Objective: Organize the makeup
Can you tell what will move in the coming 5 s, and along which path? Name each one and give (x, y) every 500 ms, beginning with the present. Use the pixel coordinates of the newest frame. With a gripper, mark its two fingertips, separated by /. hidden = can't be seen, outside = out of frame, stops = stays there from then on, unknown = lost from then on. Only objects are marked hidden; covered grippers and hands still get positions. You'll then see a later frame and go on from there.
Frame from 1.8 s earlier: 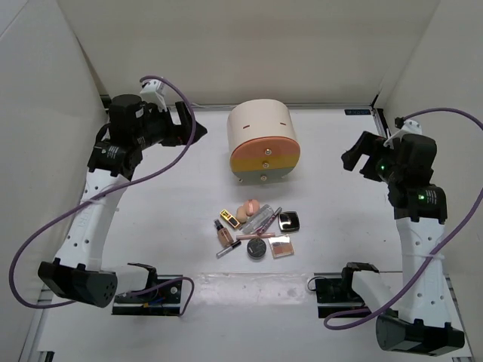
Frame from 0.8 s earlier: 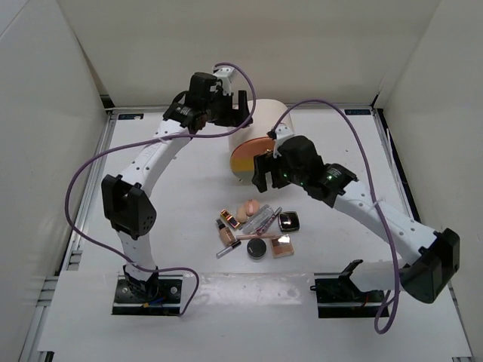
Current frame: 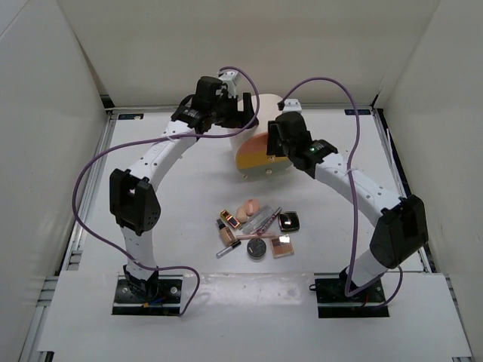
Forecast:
orange drawer: (266, 139) (271, 144) (276, 149) (277, 148) stops
black square compact: (288, 221) (288, 221) (288, 221) (288, 221) (288, 221) (288, 221) (288, 221) (290, 219) hidden hidden (275, 142)
robot's left gripper: (237, 121)/(257, 122) (241, 117)/(261, 119) (240, 117)/(261, 118) (240, 117)/(261, 118) (238, 117)/(259, 118) (193, 171)/(218, 171) (192, 218)/(216, 216) (195, 221)/(219, 219) (195, 211)/(219, 209) (193, 208)/(217, 206) (189, 206)/(214, 204)
robot's right gripper: (269, 144)/(280, 144) (274, 140)/(279, 139) (288, 166)/(294, 165) (284, 159)/(289, 159) (275, 161)/(300, 155) (285, 209)/(309, 205) (279, 222)/(300, 218) (279, 222)/(296, 219) (296, 176)/(317, 175) (278, 124)/(299, 120) (273, 132)/(293, 128)

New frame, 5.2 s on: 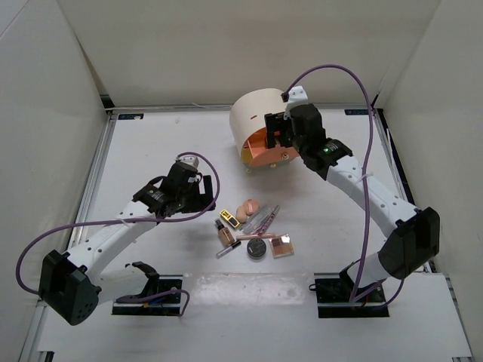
round black-lidded jar: (257, 248) (257, 248) hidden hidden hidden hidden hidden hidden (278, 138) stops
robot's left gripper: (189, 206)/(214, 204) (210, 201)/(234, 206) (244, 243)/(264, 259) (247, 243)/(263, 254) (248, 224)/(265, 235) (253, 117)/(275, 124) (270, 129)/(288, 137) (267, 128)/(291, 139) (221, 143)/(248, 149) (193, 189)/(220, 190) (192, 189)/(219, 190)
robot's right gripper: (269, 132)/(295, 126) (295, 122)/(325, 120) (327, 170)/(357, 176) (328, 174)/(357, 180) (329, 176)/(359, 183) (332, 183)/(361, 191) (333, 184)/(362, 192) (328, 188)/(357, 194) (280, 220)/(305, 212) (269, 247)/(292, 238) (272, 247)/(289, 241)

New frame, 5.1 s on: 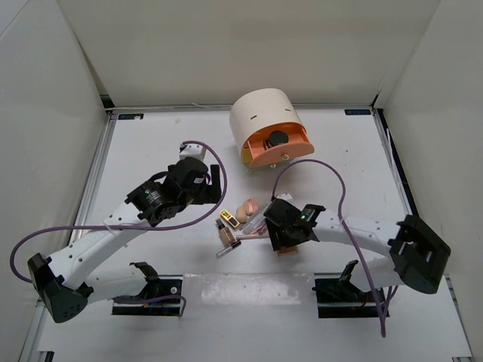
pink square eyeshadow palette: (285, 244) (305, 194) hidden hidden (278, 137) stops
foundation bottle: (225, 233) (225, 233) (225, 233) (225, 233) (225, 233) (225, 233) (225, 234) (229, 220) (243, 174) (256, 144) (259, 145)
silver tube with black cap: (229, 249) (229, 249) (229, 249) (229, 249) (229, 249) (229, 249) (229, 250) (233, 256) (236, 262) (236, 262) (233, 257)
robot's left gripper: (192, 189)/(219, 190) (190, 181)/(217, 181) (189, 183)/(214, 183) (188, 192)/(214, 191) (196, 211)/(220, 210) (209, 222)/(231, 220) (215, 228)/(230, 227) (220, 229)/(229, 228) (238, 151)/(248, 150) (251, 124)/(261, 124) (254, 134)/(264, 135)
robot's right gripper: (276, 245)/(294, 240) (301, 172)/(323, 173) (271, 124)/(292, 120) (268, 135)/(287, 129) (266, 135)/(292, 127) (278, 128)/(306, 121) (284, 132)/(313, 126) (289, 133)/(317, 129) (293, 133)/(321, 130) stops

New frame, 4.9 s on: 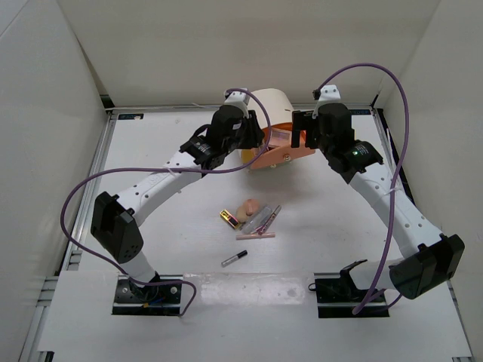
orange drawer: (280, 146) (281, 147) (281, 148) (281, 148) (281, 148) (281, 148) (281, 148) (281, 148) (279, 145) (270, 135) (269, 133)
silver tube with black cap: (234, 258) (231, 252) (227, 247) stops
robot's left gripper: (253, 134)/(263, 134) (258, 140)/(268, 140) (258, 145)/(272, 143) (252, 137)/(277, 136) (214, 125)/(241, 122) (179, 160)/(204, 154) (209, 94)/(232, 93) (228, 92)/(237, 96) (242, 98)/(243, 105) (245, 104)/(245, 110) (242, 103)/(243, 109)
robot's right gripper: (295, 132)/(323, 130) (294, 135)/(322, 132) (294, 135)/(322, 133) (294, 134)/(322, 132) (305, 143)/(335, 140) (294, 194)/(320, 187) (281, 176)/(305, 171) (278, 167)/(302, 162) (277, 162)/(297, 158) (271, 139)/(286, 137) (269, 150)/(289, 146)

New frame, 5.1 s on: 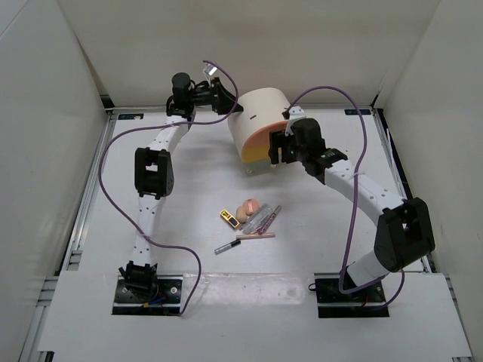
pale pink makeup stick: (256, 236) (256, 236) (256, 236) (256, 236) (256, 236) (256, 236) (256, 236) (256, 236) (256, 237) (255, 242) (254, 246)
red lip pencil with silver cap: (269, 220) (269, 220) (269, 220) (269, 220) (269, 220) (269, 220) (269, 220) (269, 220) (271, 225) (275, 240) (280, 255)
robot's left gripper: (241, 103)/(243, 109) (236, 102)/(239, 108) (236, 103)/(239, 108) (232, 101)/(238, 106) (222, 98)/(234, 102) (187, 93)/(206, 93) (169, 171)/(192, 164) (153, 192)/(178, 184) (154, 194)/(179, 188) (151, 192)/(176, 186) (151, 192)/(177, 185)
robot's right gripper: (269, 153)/(289, 148) (267, 153)/(282, 148) (271, 152)/(276, 150) (284, 175)/(289, 173) (282, 172)/(287, 171) (273, 172)/(295, 166) (262, 210)/(281, 194) (253, 226)/(261, 204) (253, 231)/(257, 212) (253, 229)/(258, 214) (255, 222)/(258, 212)

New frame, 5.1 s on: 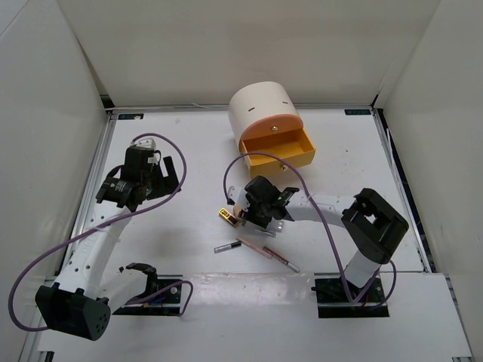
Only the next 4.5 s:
clear plastic case: (265, 223) (264, 222) hidden hidden hidden hidden (273, 140) stops
thin grey pencil: hidden hidden hidden (250, 211) (250, 211) (250, 211) (250, 211) (250, 211) (255, 214) (261, 216)
robot's left gripper: (151, 192)/(177, 185) (156, 191)/(181, 185) (159, 188)/(184, 183) (165, 188)/(189, 184) (179, 189)/(203, 187) (209, 193)/(232, 199) (224, 195)/(241, 201) (236, 194)/(248, 197) (236, 203)/(243, 206) (236, 200)/(236, 200)
robot's right gripper: (255, 222)/(259, 211) (253, 218)/(257, 208) (254, 172)/(259, 160) (262, 153)/(265, 142) (262, 156)/(266, 138) (268, 154)/(281, 130) (297, 151)/(324, 142) (310, 162)/(340, 157) (314, 162)/(344, 158) (315, 164)/(345, 160)

